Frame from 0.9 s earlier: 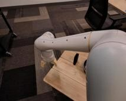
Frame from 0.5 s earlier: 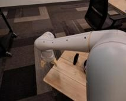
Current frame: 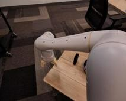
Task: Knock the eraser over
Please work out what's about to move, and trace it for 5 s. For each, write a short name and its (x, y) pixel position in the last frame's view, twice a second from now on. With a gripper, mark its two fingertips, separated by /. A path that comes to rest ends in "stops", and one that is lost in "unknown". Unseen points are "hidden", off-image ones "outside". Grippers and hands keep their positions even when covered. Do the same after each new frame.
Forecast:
robot's right gripper: (44, 66)/(57, 65) (44, 66)/(57, 65) (44, 66)/(57, 65) (44, 66)/(57, 65) (44, 66)/(57, 65) (45, 65)/(57, 64) (48, 62)/(59, 60) (52, 58)/(63, 57) (58, 56)/(69, 55) (60, 57)/(72, 56) (62, 60)/(73, 59)

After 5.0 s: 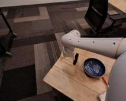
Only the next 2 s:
black eraser: (76, 59) (76, 59) (76, 59) (74, 59) (72, 59)
robot's right gripper: (62, 60)/(73, 59) (62, 65)/(74, 63) (69, 63)/(81, 61) (67, 60)/(77, 57) (64, 58)/(74, 54)

